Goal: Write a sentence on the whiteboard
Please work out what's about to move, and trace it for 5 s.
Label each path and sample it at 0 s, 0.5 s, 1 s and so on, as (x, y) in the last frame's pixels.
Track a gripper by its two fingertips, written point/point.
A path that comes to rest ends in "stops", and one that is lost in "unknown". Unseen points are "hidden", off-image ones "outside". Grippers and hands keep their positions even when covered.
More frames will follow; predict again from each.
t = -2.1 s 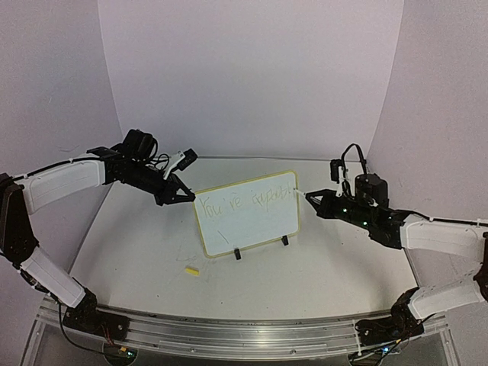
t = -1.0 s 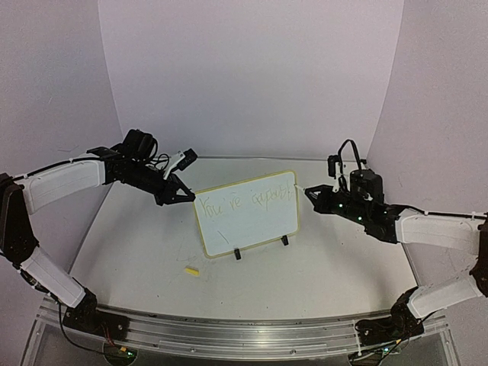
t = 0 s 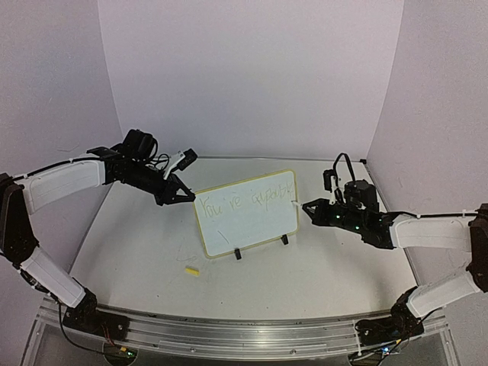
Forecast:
white marker: (305, 207) (307, 203) (308, 203) (310, 199) (299, 204) (251, 226) (231, 233) (228, 237) (228, 241) (231, 243) (226, 242)
right gripper: (302, 207)/(303, 204) (305, 204)/(306, 201) (306, 204)/(306, 201) (308, 200)/(309, 197) (296, 205)/(296, 202) (248, 227)/(249, 224) (228, 234)/(229, 231) (226, 239)/(226, 236) (226, 242)/(227, 239) (228, 244)/(229, 241) (223, 243)/(223, 240)

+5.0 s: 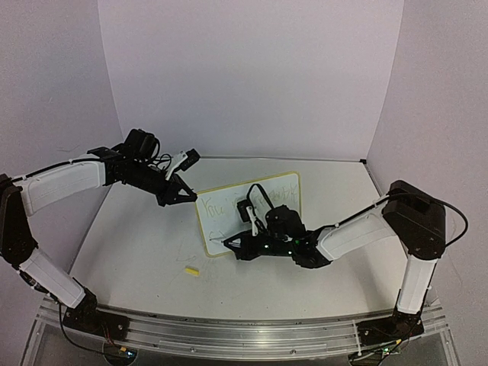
white marker: (226, 242) (228, 237) (233, 238) (234, 238) (236, 237) (235, 235) (232, 230) (235, 241) (245, 242) (243, 237) (242, 237)
right gripper: (223, 243)/(223, 240) (225, 238)/(226, 235) (230, 239)/(231, 236) (231, 239)/(232, 236) (233, 238)/(234, 235) (233, 237)/(234, 234) (230, 231)/(230, 228) (233, 242)/(234, 239) (242, 243)/(243, 240) (241, 239)/(242, 236) (240, 238)/(241, 235)

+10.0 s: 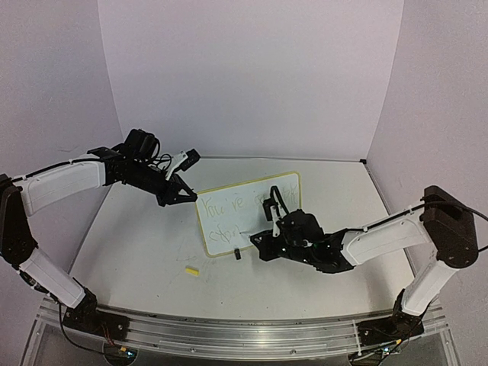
white marker: (252, 237) (256, 235) (258, 230) (257, 234) (256, 235) (259, 229) (258, 234) (257, 244) (261, 236) (266, 235) (268, 232)
right gripper: (249, 239)/(250, 236) (254, 237)/(255, 234) (256, 232)/(257, 229) (254, 236)/(255, 233) (254, 236)/(255, 233) (256, 231)/(257, 228) (256, 235)/(257, 232) (255, 245)/(256, 242) (259, 238)/(260, 235) (264, 236)/(265, 233) (265, 233)/(266, 229)

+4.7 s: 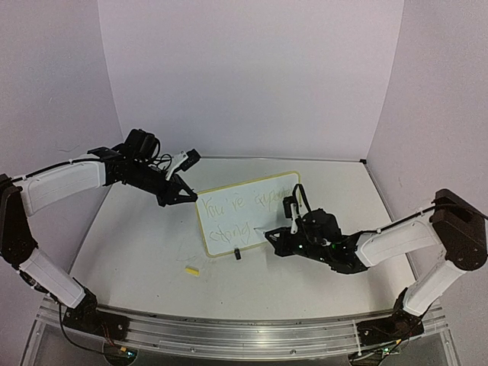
white marker: (266, 234) (269, 230) (273, 225) (291, 221) (305, 220) (310, 225) (310, 230) (310, 230) (310, 231) stops
yellow marker cap: (192, 271) (192, 271) (192, 271) (192, 271) (192, 271) (192, 271) (192, 271) (195, 275) (202, 277) stops
left gripper: (197, 199)/(196, 195) (197, 201)/(195, 196) (197, 201)/(192, 194) (188, 180)/(174, 168) (180, 191)/(167, 180) (188, 233)/(181, 226) (202, 258)/(196, 251) (206, 274)/(201, 267) (207, 285)/(202, 277) (205, 286)/(201, 279) (205, 283)/(203, 275)
right gripper: (264, 235)/(265, 232) (267, 231)/(268, 227) (271, 226)/(272, 223) (289, 221)/(289, 218) (303, 221)/(304, 218) (307, 226)/(308, 223) (307, 230)/(307, 227) (307, 230)/(307, 227) (307, 232)/(308, 229) stops

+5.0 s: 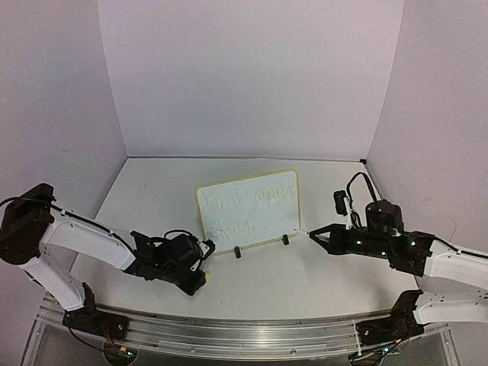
white marker: (312, 235) (312, 235) (299, 252) (285, 270) (281, 273) (278, 275) stops
yellow marker cap: (206, 278) hidden hidden (237, 289) (242, 288) (246, 287) stops
left gripper: (205, 283)/(204, 275) (212, 279)/(206, 275) (224, 284)/(220, 281) (236, 291)/(235, 287) (241, 291)/(241, 287) (246, 290)/(245, 286) stops
right gripper: (309, 236)/(310, 233) (309, 236)/(310, 233) (297, 253)/(297, 250) (285, 272)/(284, 269) (281, 275)/(279, 272) (278, 278)/(276, 274) stops

